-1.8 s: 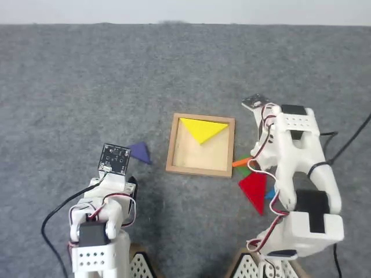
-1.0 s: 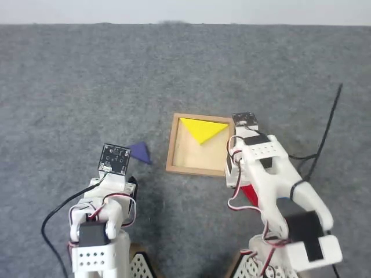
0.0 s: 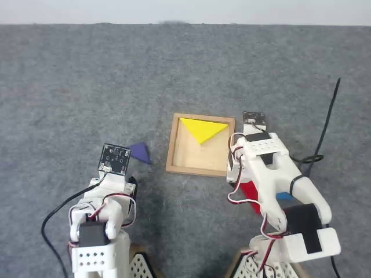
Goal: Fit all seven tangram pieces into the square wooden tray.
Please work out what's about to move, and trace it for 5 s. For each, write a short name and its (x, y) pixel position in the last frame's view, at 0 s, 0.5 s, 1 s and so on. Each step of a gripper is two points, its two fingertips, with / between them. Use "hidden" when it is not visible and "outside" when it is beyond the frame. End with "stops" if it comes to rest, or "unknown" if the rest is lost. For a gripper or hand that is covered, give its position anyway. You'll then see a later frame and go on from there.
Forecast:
red large triangle: (256, 189) (260, 182) (263, 175) (267, 167) (268, 166) (267, 163) (267, 162) (266, 161) hidden (253, 159) (254, 158)
green square: hidden hidden hidden (251, 149) (251, 143) (250, 143) hidden (250, 141) hidden hidden hidden
right gripper: (234, 186)/(263, 182) (242, 175)/(269, 172) (249, 163)/(274, 162) (256, 152)/(280, 152) (255, 154)/(281, 156) (250, 158)/(276, 158) (251, 156)/(276, 156) (249, 149)/(273, 148) (231, 144)/(255, 138) (238, 144)/(262, 141) (239, 150)/(265, 147)

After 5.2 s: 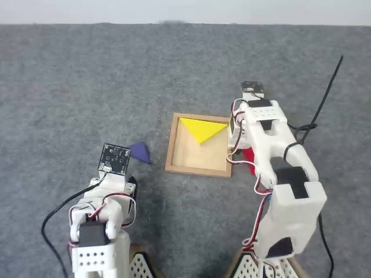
red large triangle: (254, 158) (261, 151) (269, 144) (272, 142) (272, 142) (268, 145) (260, 161) (255, 176) stops
right gripper: (238, 152)/(264, 149) (247, 141)/(272, 139) (256, 130)/(279, 130) (259, 125)/(283, 128) (259, 126)/(283, 132) (257, 131)/(281, 136) (248, 151)/(272, 151) (238, 173)/(263, 167) (234, 183)/(257, 171) (236, 183)/(259, 172) (238, 184)/(258, 171)

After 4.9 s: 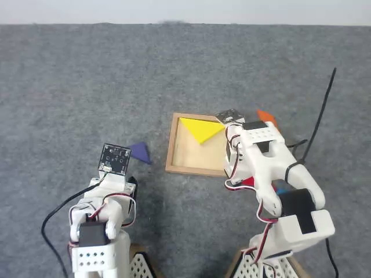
red large triangle: (256, 179) (256, 179) (254, 175) (230, 155) (215, 146) (217, 145) stops
right gripper: (238, 184)/(258, 171) (239, 184)/(258, 171) (237, 179)/(255, 167) (213, 157)/(232, 145) (197, 146)/(218, 137) (199, 142)/(220, 136) (210, 144)/(232, 136) (252, 144)/(274, 140) (265, 165)/(287, 164) (278, 186)/(301, 188) (270, 201)/(296, 202)

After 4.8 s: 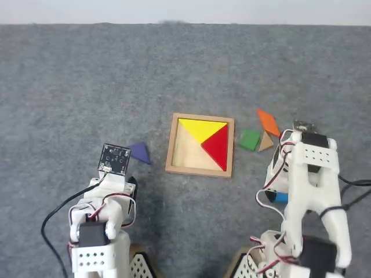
blue small triangle: (282, 196) (281, 196) (281, 191) (282, 187) (283, 189) (284, 191) (280, 182) (277, 173) (273, 164) stops
right gripper: (272, 199)/(297, 200) (268, 203)/(294, 203) (267, 192)/(293, 193) (271, 181)/(295, 184) (272, 187)/(295, 188) (271, 199)/(294, 195) (268, 182)/(291, 177) (266, 165)/(287, 160) (264, 148)/(283, 142) (261, 148)/(281, 143) (260, 142)/(280, 138)

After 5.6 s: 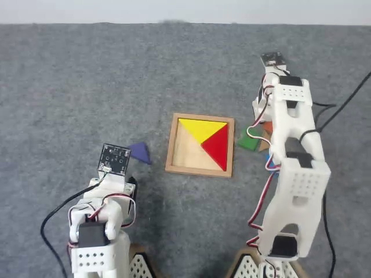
orange parallelogram: (269, 123) (270, 124) (269, 122) (229, 125) (193, 133) (186, 141) (186, 144) (188, 142) stops
right gripper: (262, 122)/(280, 118) (264, 120)/(279, 117) (263, 117)/(277, 114) (221, 119)/(235, 115) (183, 128)/(197, 122) (175, 137)/(188, 130) (174, 133)/(188, 126) (175, 120)/(189, 113) (176, 112)/(190, 105) (178, 121)/(190, 115) (181, 131)/(191, 126)

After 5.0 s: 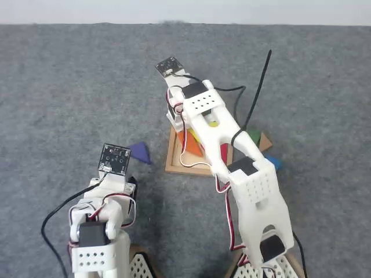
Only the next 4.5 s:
orange parallelogram: (190, 143) (192, 151) (194, 159) (194, 163) (195, 165) (195, 168) (195, 168) hidden (198, 164) (199, 162)
right gripper: (181, 131)/(191, 126) (183, 138)/(192, 133) (185, 145)/(194, 140) (190, 151)/(198, 146) (196, 157)/(204, 152) (202, 162)/(210, 158) (192, 164)/(200, 160) (182, 173)/(190, 168) (188, 160)/(196, 155) (187, 149)/(195, 145)

